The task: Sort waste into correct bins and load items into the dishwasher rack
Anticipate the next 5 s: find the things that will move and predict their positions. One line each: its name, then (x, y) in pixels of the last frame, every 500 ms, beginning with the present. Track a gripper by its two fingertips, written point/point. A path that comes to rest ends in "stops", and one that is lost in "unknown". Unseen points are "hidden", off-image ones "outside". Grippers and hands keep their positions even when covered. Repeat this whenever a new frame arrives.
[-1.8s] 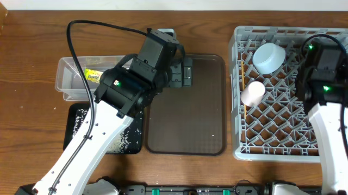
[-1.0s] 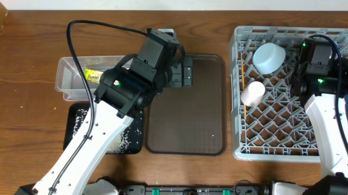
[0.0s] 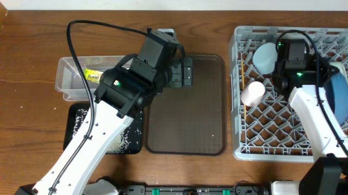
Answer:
dark blue bowl: (332, 99) (312, 105) (299, 110) stops
robot's right gripper: (334, 73)/(337, 70) (300, 83)/(315, 77) (269, 84)/(290, 81) (255, 77)/(284, 77) (246, 77)/(274, 79) (246, 77)/(274, 79) (249, 74)/(278, 76) (270, 76)/(305, 77) (295, 119)/(337, 118) (276, 122)/(312, 121) (263, 106)/(294, 105)

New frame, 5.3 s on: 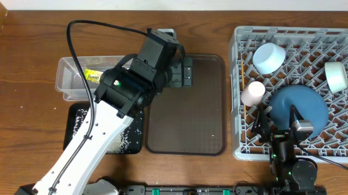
robot's left gripper: (157, 65)/(188, 66) (157, 65)/(188, 66) (157, 65)/(188, 66) (157, 65)/(188, 66) (157, 65)/(188, 66) (150, 64)/(183, 66) (141, 93)/(172, 95) (139, 109)/(166, 111) (130, 110)/(149, 107) (116, 116)/(136, 110) (96, 113)/(123, 108)
robot's right gripper: (260, 106)/(289, 106) (255, 109)/(284, 110) stops

